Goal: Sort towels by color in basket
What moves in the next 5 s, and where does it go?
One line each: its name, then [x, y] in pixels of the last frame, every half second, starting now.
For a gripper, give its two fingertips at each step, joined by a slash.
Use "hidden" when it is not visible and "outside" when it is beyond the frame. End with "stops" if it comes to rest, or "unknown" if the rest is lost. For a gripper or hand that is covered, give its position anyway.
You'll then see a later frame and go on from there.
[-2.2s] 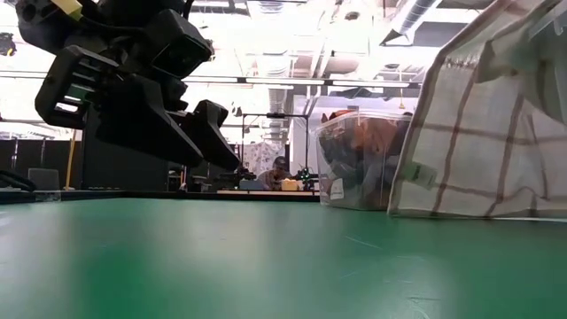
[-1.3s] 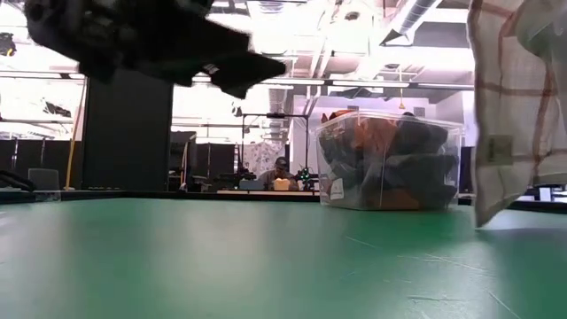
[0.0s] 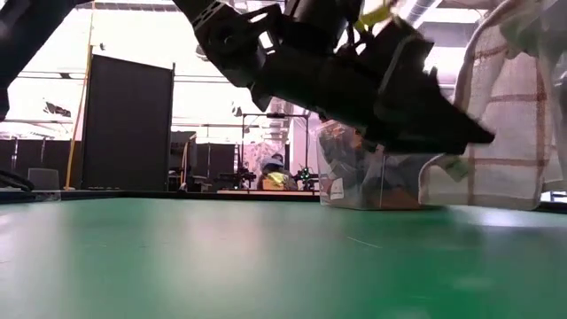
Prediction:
white plaid towel: [503, 120] [496, 121] [493, 122] [494, 120] [494, 120] [494, 120] [495, 119] [497, 117] [500, 112] [503, 101] [501, 87]
left gripper: [492, 137]/[485, 139] [452, 172]/[450, 172] [422, 158]/[420, 158] [410, 161]/[408, 161] [434, 125]/[432, 125] [459, 88]/[456, 88] [477, 60]/[473, 60] [484, 45]/[480, 45] [494, 24]/[490, 24] [502, 6]/[499, 6] outside

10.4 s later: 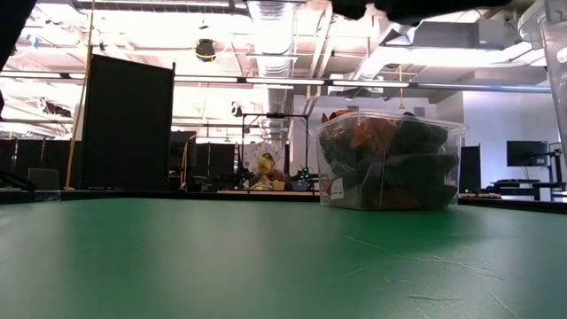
clear plastic bin: [556, 89] [556, 89] [556, 89] [542, 111] stops
left gripper: [512, 0]/[507, 0] [461, 47]/[472, 47] [409, 94]/[438, 94] [368, 121]/[392, 123] [356, 59]/[369, 62] [289, 57]/[306, 55] [231, 60]/[252, 53] [218, 73]/[241, 62] [217, 75]/[242, 63] [214, 80]/[235, 68] [213, 76]/[232, 62]

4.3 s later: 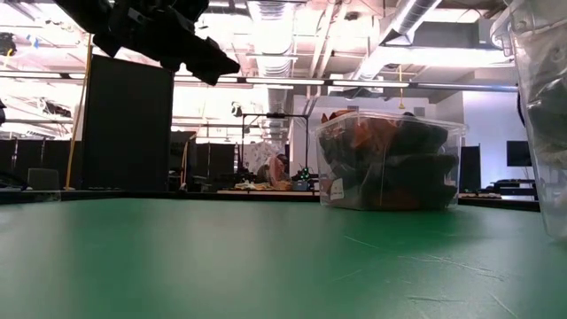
left gripper: [215, 80]/[238, 68] [213, 79]/[232, 66] [214, 73]/[232, 58] [215, 73]/[234, 55] [211, 75]/[233, 60] [185, 85]/[212, 72] [143, 94]/[170, 74] [131, 100]/[159, 81] [129, 111]/[156, 94] [126, 118]/[156, 97] [126, 118]/[156, 97]
right gripper: outside outside outside outside outside [480, 16]/[516, 11] [470, 30]/[505, 18] [469, 40]/[506, 29] [473, 74]/[511, 66] [478, 99]/[516, 96] [478, 99]/[516, 96]

